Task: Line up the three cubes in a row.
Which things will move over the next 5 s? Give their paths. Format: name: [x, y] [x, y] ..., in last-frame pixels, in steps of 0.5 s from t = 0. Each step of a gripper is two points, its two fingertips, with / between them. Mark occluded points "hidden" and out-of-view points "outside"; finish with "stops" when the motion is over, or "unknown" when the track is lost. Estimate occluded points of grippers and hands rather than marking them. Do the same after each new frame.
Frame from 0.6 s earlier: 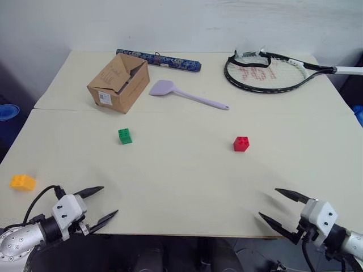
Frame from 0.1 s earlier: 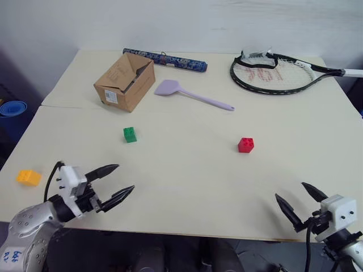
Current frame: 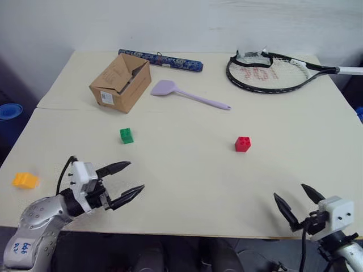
red toy brick: [243, 144] [242, 143] [241, 142] [236, 153] [225, 172] [216, 188] [217, 189] [220, 189] stops
green toy brick: [126, 135] [125, 136] [123, 136] [124, 136] [124, 136] [124, 136] [126, 135] [130, 134] [130, 134] [137, 142] [163, 173]
yellow toy brick: [25, 181] [23, 182] [21, 184] [22, 183] [22, 183] [21, 183] [23, 181] [28, 177] [28, 177] [29, 177] [31, 176]
left gripper: [131, 163]/[145, 185] [137, 164]/[150, 188] [143, 166]/[154, 191] [143, 167]/[154, 194] [141, 171]/[152, 197] [129, 172]/[142, 196] [86, 165]/[108, 176] [87, 148]/[112, 148] [118, 128]/[139, 126] [133, 137]/[143, 139] [168, 166]/[170, 181]
right gripper: [301, 184]/[274, 193] [277, 164]/[256, 169] [253, 143]/[237, 145] [239, 148]/[228, 154] [221, 163]/[219, 178] [214, 169]/[216, 194] [245, 151]/[237, 180] [256, 145]/[242, 171] [253, 139]/[237, 164] [255, 148]/[240, 173] [267, 174]/[256, 201]

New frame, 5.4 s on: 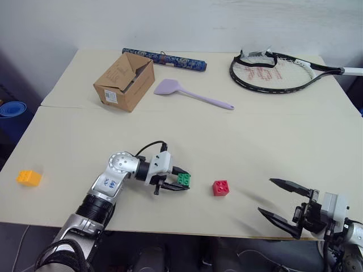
green toy brick: [184, 180] [184, 187] [182, 188] [182, 188] [182, 188] [182, 188] [182, 189] [182, 189] [179, 189] stops
yellow toy brick: [29, 178] [29, 178] [29, 178] [28, 178] [29, 177] [43, 174] [66, 169] [88, 164] [123, 180] [128, 185] [132, 189]
left gripper: [190, 175]/[190, 188] [191, 181]/[191, 195] [185, 180]/[186, 204] [153, 171]/[157, 199] [25, 207]/[51, 208] [20, 206]/[43, 204] [53, 184]/[70, 186] [86, 161]/[98, 168] [124, 171]/[126, 187] [125, 174]/[125, 193] [113, 178]/[113, 201]
right gripper: [269, 179]/[258, 208] [266, 170]/[253, 197] [261, 165]/[250, 193] [256, 166]/[248, 197] [253, 177]/[249, 214] [249, 177]/[246, 214] [248, 173]/[242, 208] [246, 168]/[239, 202] [252, 171]/[246, 205] [258, 176]/[253, 210] [270, 177]/[267, 212]

